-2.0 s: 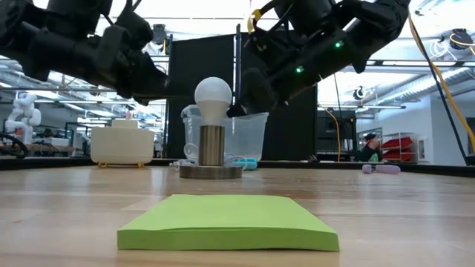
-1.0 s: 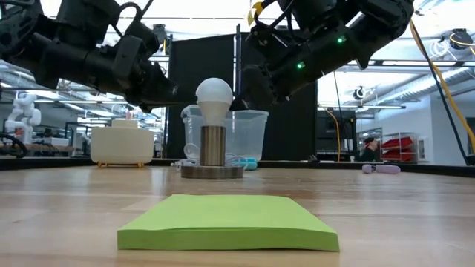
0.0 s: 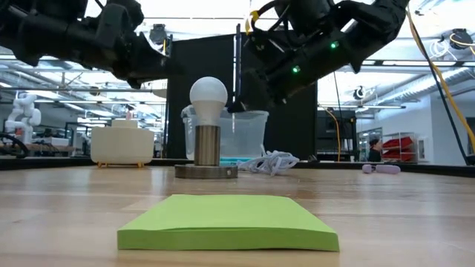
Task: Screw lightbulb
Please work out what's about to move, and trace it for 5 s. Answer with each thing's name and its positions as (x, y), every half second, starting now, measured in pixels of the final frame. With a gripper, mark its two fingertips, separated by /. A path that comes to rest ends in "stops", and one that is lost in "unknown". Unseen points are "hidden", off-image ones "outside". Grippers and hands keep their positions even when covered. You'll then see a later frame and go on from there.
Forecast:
white light bulb: (209, 99) (209, 100) (209, 100) (189, 98) (189, 98) (189, 98) (189, 98) (189, 98) (189, 98) (194, 99) (218, 100)
metal lamp base: (207, 156) (207, 156) (208, 156) (188, 155) (188, 155) (188, 155) (188, 155) (188, 155) (188, 155) (193, 155) (217, 156)
bundled white power cord: (269, 162) (272, 162) (275, 162) (246, 164) (246, 164) (246, 164) (246, 164) (246, 164) (246, 164) (246, 164) (261, 164)
robot's left gripper: (186, 70)/(186, 70) (191, 94)/(191, 94) (191, 100)/(191, 100) (187, 109)/(187, 109) (179, 60)/(179, 60) (153, 92)/(153, 92) (144, 105)/(144, 105) (164, 121)/(163, 120) (169, 145)/(168, 144) (193, 153)/(193, 154) (225, 149)/(228, 150)
robot's right gripper: (229, 107)/(229, 107) (222, 97)/(222, 97) (222, 96)/(222, 96) (221, 96)/(221, 96) (236, 113)/(236, 113) (251, 114)/(251, 114) (244, 102)/(244, 102) (243, 103)/(243, 103) (247, 103)/(247, 103) (242, 90)/(242, 90) (266, 46)/(267, 47)

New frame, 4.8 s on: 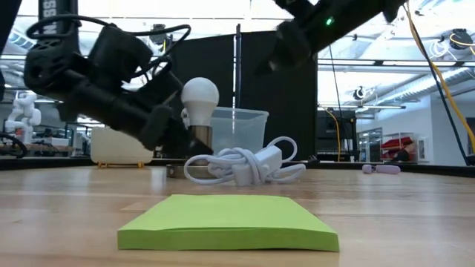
white light bulb: (200, 99) (245, 101) (260, 100) stops
metal lamp base: (199, 156) (245, 156) (260, 156) stops
bundled white power cord: (246, 164) (283, 165) (304, 165) (304, 165) (304, 165) (304, 165) (304, 165) (305, 165) (306, 166) (307, 166) (313, 167)
robot's left gripper: (209, 152)/(212, 153) (253, 154)/(258, 155) (269, 149)/(276, 151) (269, 150)/(276, 151) (269, 150)/(275, 151) (269, 150)/(275, 151) (270, 150)/(276, 150) (273, 149)/(277, 150) stops
robot's right gripper: (253, 70)/(253, 70) (277, 27)/(278, 34) (279, 34)/(277, 45) (263, 64)/(259, 74) (257, 89)/(256, 98) (254, 90)/(256, 98) (259, 92)/(258, 98) (265, 93)/(253, 97) (266, 95)/(245, 94) (268, 97)/(242, 92) (265, 92)/(251, 95)

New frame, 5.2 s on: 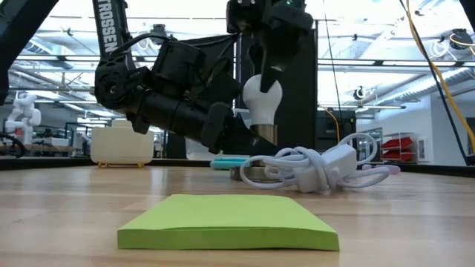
robot's right gripper: (261, 90)/(254, 96) (244, 84)/(261, 97) (241, 84)/(270, 98) (246, 84)/(268, 97) (256, 86)/(259, 95) (267, 90)/(246, 91) (267, 88)/(252, 93) (262, 93)/(264, 105) (265, 102)/(265, 111) (270, 103)/(261, 110) (275, 106)/(252, 108)

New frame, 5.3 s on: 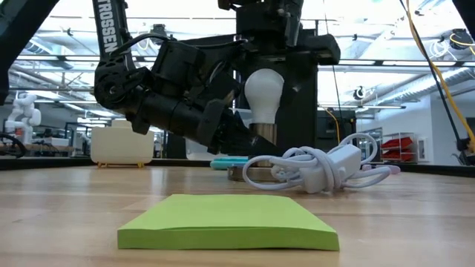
robot's right gripper: (276, 108)/(246, 106) (275, 109)/(241, 105) (278, 105)/(249, 108) (263, 100)/(256, 109) (246, 98)/(267, 112) (243, 100)/(273, 115) (247, 101)/(270, 113) (251, 102)/(266, 112) (257, 103)/(261, 112) (264, 104)/(253, 110) (271, 107)/(245, 107)

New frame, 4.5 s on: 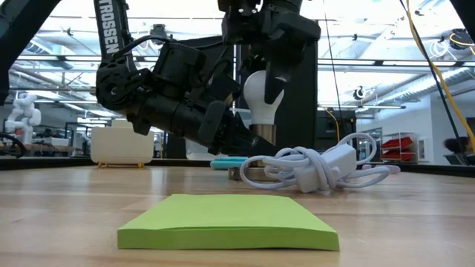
robot's right gripper: (264, 104)/(253, 110) (271, 107)/(245, 107) (272, 109)/(241, 106) (272, 104)/(241, 106) (265, 102)/(242, 106) (258, 102)/(245, 107) (261, 100)/(258, 111) (245, 100)/(266, 114) (246, 101)/(264, 113) (253, 102)/(260, 112) (256, 103)/(246, 109)

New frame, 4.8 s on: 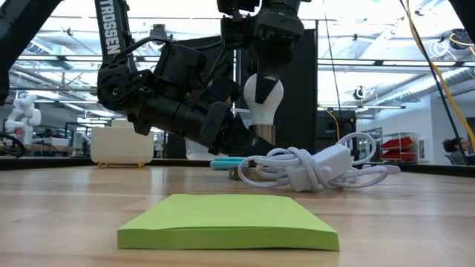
robot's right gripper: (257, 103)/(254, 111) (263, 107)/(242, 108) (257, 107)/(238, 106) (263, 100)/(250, 106) (241, 95)/(261, 109) (247, 101)/(278, 113) (244, 102)/(269, 112) (250, 103)/(263, 112) (260, 105)/(256, 110) (267, 107)/(249, 108) (274, 112)/(245, 107)

